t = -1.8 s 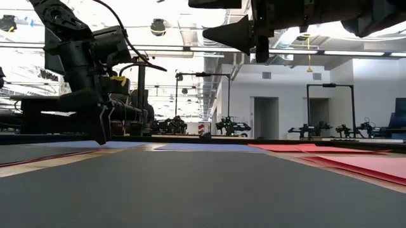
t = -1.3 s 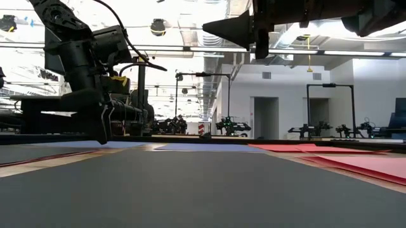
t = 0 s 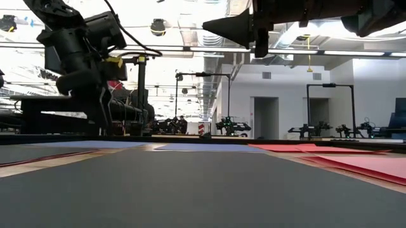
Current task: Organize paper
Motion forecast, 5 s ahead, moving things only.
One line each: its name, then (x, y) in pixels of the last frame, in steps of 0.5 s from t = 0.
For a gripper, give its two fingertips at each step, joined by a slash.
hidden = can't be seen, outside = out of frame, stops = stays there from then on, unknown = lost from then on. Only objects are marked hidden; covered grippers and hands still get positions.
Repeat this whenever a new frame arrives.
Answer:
blue paper sheet: (91, 144) (91, 144) (91, 144) (91, 144) (91, 144) (91, 144) (90, 143) (89, 143) (84, 144) stops
robot's left gripper: (111, 127)/(106, 127) (101, 142)/(95, 147) (102, 148)/(96, 154) (99, 151)/(95, 154) (99, 152)/(96, 154) (98, 152)/(95, 153) (98, 152)/(96, 153) (102, 150)/(101, 150) (98, 142)/(96, 142) (85, 143)/(81, 145) (79, 153)/(75, 155)
robot's right gripper: outside/(204, 22) outside/(202, 20) outside/(202, 19) outside/(203, 18) outside/(202, 18) outside/(202, 13) outside/(200, 15) outside/(198, 14) outside/(196, 15) outside/(194, 15) (184, 4)/(193, 34)

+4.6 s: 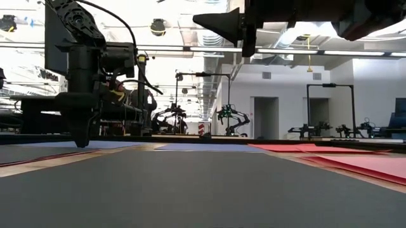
robot's left gripper: (84, 146)/(81, 148) (80, 152)/(76, 155) (80, 151)/(77, 154) (79, 152)/(76, 154) (85, 149)/(82, 150) (90, 146)/(88, 147) (93, 145)/(90, 146) (100, 111)/(99, 110) (109, 101)/(108, 98) (95, 118)/(90, 118) (98, 118)/(94, 117)
robot's right gripper: outside/(194, 15) (183, 13)/(193, 40) (182, 19)/(193, 45) (171, 59)/(185, 75) (122, 102)/(140, 101) (115, 108)/(134, 118) (120, 102)/(138, 118) (110, 70)/(126, 91) outside/(124, 27) outside/(128, 0) outside/(130, 6)

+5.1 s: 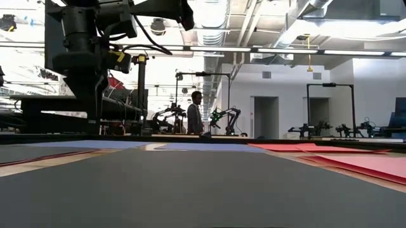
blue paper sheet: (84, 144) (84, 144) (84, 144) (88, 143) (93, 142) (94, 142) (90, 143) stops
robot's left gripper: (98, 118)/(94, 117) (102, 117)/(96, 117) (82, 118)/(73, 120) (79, 142)/(64, 147) (81, 142)/(67, 149) (100, 130)/(89, 142) (101, 127)/(91, 139) (79, 131)/(66, 138) (76, 135)/(66, 140) (81, 131)/(78, 136) (60, 105)/(67, 111)
robot's right gripper: outside/(131, 8) outside (211, 6)/(213, 31) (208, 14)/(210, 35) (207, 12)/(210, 33) (207, 13)/(210, 33) (196, 61)/(202, 73) (179, 56)/(186, 69) (174, 61)/(182, 72) (158, 69)/(166, 77) (166, 72)/(171, 77)

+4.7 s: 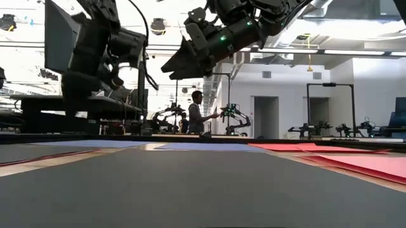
blue paper sheet: (91, 144) (91, 144) (91, 144) (93, 137) (98, 132) (101, 131) stops
robot's left gripper: (70, 116)/(70, 120) (54, 117)/(66, 122) (38, 144)/(55, 149) (58, 145)/(76, 148) (71, 143)/(88, 145) stops
robot's right gripper: (162, 69)/(168, 76) (167, 74)/(172, 79) (169, 78)/(174, 82) (164, 92)/(170, 95) (156, 96)/(161, 96) (148, 105)/(152, 96) (144, 132)/(148, 118) (140, 125)/(145, 112) (132, 121)/(136, 106) (132, 120)/(136, 105) (136, 118)/(141, 103)

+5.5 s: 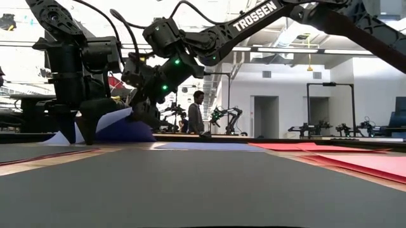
blue paper sheet: (101, 129) (100, 128) (98, 123) (95, 116) (96, 113) (95, 112) (95, 112) (96, 111) (107, 92) (122, 71) (130, 83)
robot's left gripper: (74, 142)/(90, 145) (75, 142)/(90, 145) (73, 137)/(85, 140) (93, 81)/(102, 84) (100, 76)/(102, 85) (93, 87)/(94, 97) (77, 101)/(82, 111) (76, 108)/(78, 111) (90, 88)/(90, 88) (106, 47)/(106, 47) (144, 38)/(144, 38)
robot's right gripper: (126, 118)/(129, 104) (129, 113)/(129, 110) (131, 111)/(131, 111) (134, 107)/(134, 107) (137, 100)/(137, 100) (134, 100)/(134, 100) (133, 98)/(133, 98) (132, 98)/(132, 98) (134, 74)/(134, 74) (157, 23)/(157, 23) (203, 25)/(203, 25)

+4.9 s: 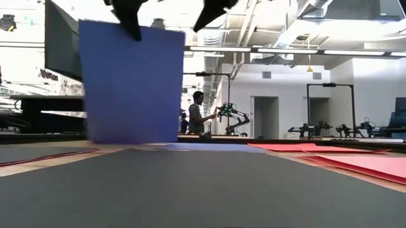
blue paper sheet: (133, 84) (121, 82) (119, 82) (118, 82) (116, 83) (118, 83) (124, 82) (131, 81) (148, 80) (181, 59) (214, 40)
robot's left gripper: (141, 40)/(141, 40) (138, 37)/(138, 37) (137, 34)/(137, 34) (137, 32)/(137, 32) (134, 32)/(134, 32) (132, 24)/(132, 24) outside (90, 20)/(92, 17) (81, 31)/(85, 28) (93, 28)/(97, 24) (106, 33)/(110, 31)
robot's right gripper: (193, 28)/(193, 28) outside (217, 47)/(218, 50) (162, 67)/(164, 72) (156, 72)/(157, 74) (156, 70)/(156, 70) (156, 70)/(156, 70) (162, 65)/(162, 65) (167, 54)/(167, 54) (192, 12)/(192, 12) (209, 0)/(209, 0)

